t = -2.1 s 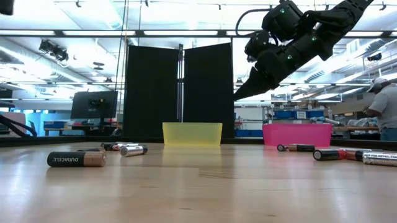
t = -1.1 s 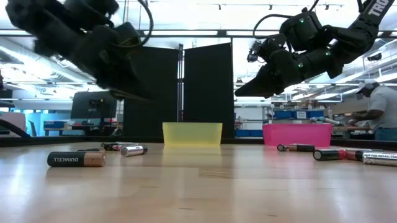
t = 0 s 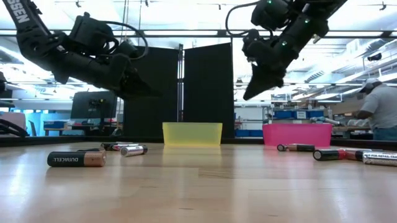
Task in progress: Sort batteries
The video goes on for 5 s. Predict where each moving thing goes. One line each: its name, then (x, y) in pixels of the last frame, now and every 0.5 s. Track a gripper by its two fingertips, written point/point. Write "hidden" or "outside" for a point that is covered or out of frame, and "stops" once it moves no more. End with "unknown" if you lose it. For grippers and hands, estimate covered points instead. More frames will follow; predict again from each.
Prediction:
yellow plastic bin: (192, 134) (192, 134) (192, 134) (192, 134) (192, 134) (192, 134) (192, 134) (195, 134) (203, 134) (197, 129) (191, 125)
robot's right gripper: (245, 99)/(245, 99) (271, 111)/(271, 111) (278, 110)/(279, 111) (293, 112)/(293, 113) (265, 108)/(266, 109) (236, 95)/(239, 98) (220, 99)/(228, 103) (213, 121)/(220, 124) (222, 134)/(222, 134) (215, 124)/(216, 124) (208, 116)/(208, 116)

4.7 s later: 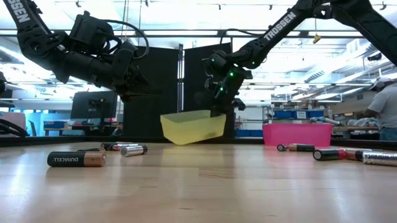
yellow plastic bin: (193, 127) (190, 125) (186, 119) (192, 123) (198, 128) (198, 132) (195, 134) stops
robot's left gripper: (163, 93)/(163, 93) (163, 93)/(163, 93) (163, 93)/(163, 93) (163, 93)/(163, 93) (162, 94)/(162, 94) (160, 99)/(160, 99) stops
robot's right gripper: (211, 120)/(211, 120) (206, 113)/(206, 113) (199, 102)/(199, 102) (205, 106)/(206, 106) (221, 125)/(221, 125) (216, 134)/(218, 135) (218, 134)/(225, 136) (218, 103)/(223, 103) (231, 103)/(231, 103) (259, 106)/(259, 106) (303, 103)/(303, 107)

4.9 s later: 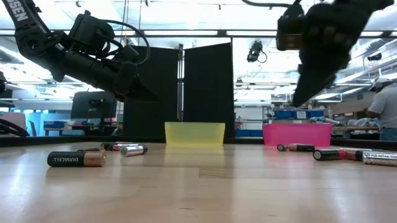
black and copper battery: (301, 148) (301, 148) (301, 148) (301, 148) (302, 148) (288, 126) (222, 91) hidden hidden (207, 121) hidden
robot's right gripper: (296, 103)/(296, 106) (296, 110)/(298, 116) (304, 129)/(308, 128) (306, 149)/(310, 147) (308, 153)/(310, 152) (296, 130)/(297, 131) (218, 87)/(219, 87) (212, 116)/(214, 116) (217, 124)/(219, 124) (208, 124)/(209, 124) (207, 132)/(208, 132)

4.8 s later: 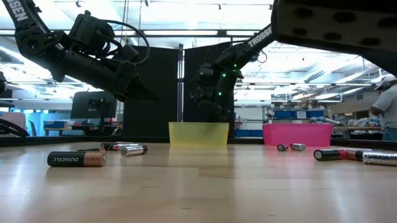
silver and black battery: (134, 151) (134, 151) (134, 151) (134, 151) (134, 151) (134, 151) (134, 151) (134, 151) (140, 152) (141, 152) (154, 143)
robot's left gripper: (160, 99)/(160, 99) (160, 99)/(160, 99) (160, 99)/(160, 99) (160, 99)/(160, 99) (161, 97)/(161, 97) (154, 106)/(154, 106) (131, 109)/(130, 104) (129, 138)/(130, 132) (133, 155)/(134, 151) (126, 162)/(125, 162) (142, 150)/(141, 150)
robot's right gripper: (207, 133)/(208, 133) (207, 132)/(208, 132) (209, 132)/(211, 132) (219, 87)/(219, 87) (241, 96)/(241, 96) (248, 97)/(248, 97) (246, 93)/(246, 94) stops

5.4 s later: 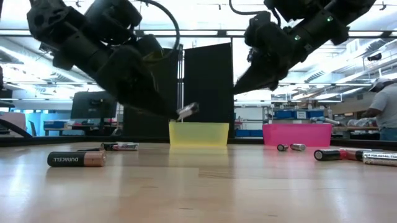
silver and black battery: (185, 112) (195, 93) (205, 75) (208, 72) (205, 65) (245, 72) (275, 108) hidden hidden hidden hidden
robot's left gripper: (177, 117)/(177, 116) (188, 99)/(188, 97) (201, 80)/(201, 77) (204, 76)/(204, 74) (206, 79)/(205, 73) (200, 78)/(201, 74) (198, 82)/(199, 79) (198, 83)/(198, 80) (196, 87)/(196, 84) stops
robot's right gripper: (232, 92)/(232, 92) (215, 72)/(216, 80) (214, 60)/(214, 72) (214, 64)/(214, 69) (207, 59)/(208, 63) (248, 62)/(250, 63) (276, 106)/(279, 107) (279, 126)/(281, 126) (276, 136)/(279, 136) (275, 126)/(282, 126) (276, 127)/(276, 126)

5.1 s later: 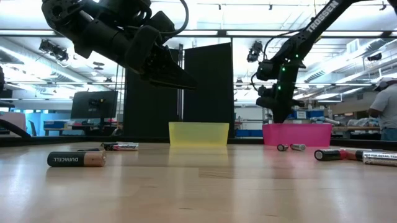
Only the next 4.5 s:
robot's left gripper: (196, 87)/(196, 84) (195, 88)/(196, 85) (195, 88)/(195, 86) (195, 88)/(195, 85) (189, 87)/(188, 84) (180, 87)/(179, 85) (178, 90)/(177, 88) (135, 125)/(133, 125) (99, 132)/(98, 132) (106, 121)/(89, 120)
robot's right gripper: (276, 127)/(276, 127) (279, 128)/(279, 128) (279, 128)/(279, 128) (273, 127)/(274, 127) (271, 117)/(272, 117) (270, 131)/(270, 131) (280, 124)/(280, 124) (278, 97)/(278, 97) (272, 83)/(272, 83) (268, 76)/(268, 76)

